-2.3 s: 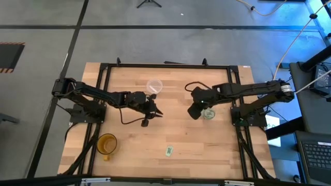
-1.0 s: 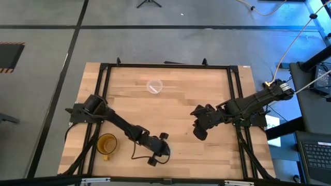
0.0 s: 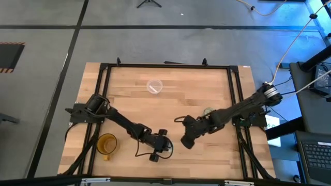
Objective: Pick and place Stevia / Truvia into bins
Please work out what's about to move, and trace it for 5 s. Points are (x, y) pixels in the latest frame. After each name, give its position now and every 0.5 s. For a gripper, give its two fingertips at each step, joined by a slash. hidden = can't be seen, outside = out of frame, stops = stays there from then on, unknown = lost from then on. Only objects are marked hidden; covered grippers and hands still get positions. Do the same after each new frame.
green and white sweetener packet: (169, 149) (170, 148) (170, 148) (170, 148) (170, 148) (170, 147) (171, 144) (171, 143) stops
robot's left gripper: (168, 150)/(168, 150) (168, 149)/(168, 149) (168, 149)/(168, 149) (168, 149)/(168, 149) (168, 149)/(168, 149) (168, 148)/(168, 148) (170, 145)/(170, 145) stops
robot's right gripper: (185, 137)/(187, 135) (179, 140)/(181, 138) (179, 140)/(180, 138) (175, 142)/(179, 137) (174, 143)/(178, 139) (173, 144)/(177, 141) (174, 143)/(177, 140) (172, 139)/(176, 137) (172, 140)/(175, 138) (172, 140)/(175, 138) (176, 140)/(177, 138)

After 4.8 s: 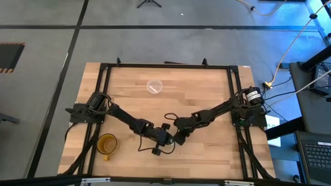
green and white sweetener packet: (172, 142) (172, 142) (181, 130) (190, 119) hidden hidden hidden hidden hidden hidden hidden
robot's left gripper: (170, 143)/(170, 143) (170, 143)/(170, 143) (171, 141)/(170, 143) (170, 129)/(170, 133) (172, 125)/(171, 127) (172, 122)/(172, 125) (172, 122)/(172, 125) (172, 122)/(172, 125) (171, 122)/(171, 125) (171, 122)/(171, 124) (163, 108)/(164, 111)
robot's right gripper: (175, 140)/(177, 138) (177, 139)/(177, 139) (177, 139)/(177, 139) (186, 122)/(186, 122) (210, 112)/(210, 112) (213, 115)/(213, 115) (214, 114)/(214, 114) (215, 112)/(215, 112) (210, 114)/(210, 114) (210, 115)/(211, 114) (207, 113)/(210, 110)

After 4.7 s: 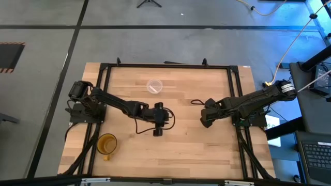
robot's left gripper: (169, 120)/(169, 123) (155, 97)/(156, 99) (132, 87)/(133, 89) (123, 87)/(123, 89) (125, 89)/(125, 91) (129, 90)/(130, 92) stops
robot's right gripper: (209, 116)/(212, 114) (200, 110)/(203, 107) (201, 97)/(201, 93) (210, 97)/(209, 93) (218, 96)/(217, 93) (216, 98)/(215, 95) (211, 99)/(210, 95) (208, 100)/(208, 97) stops

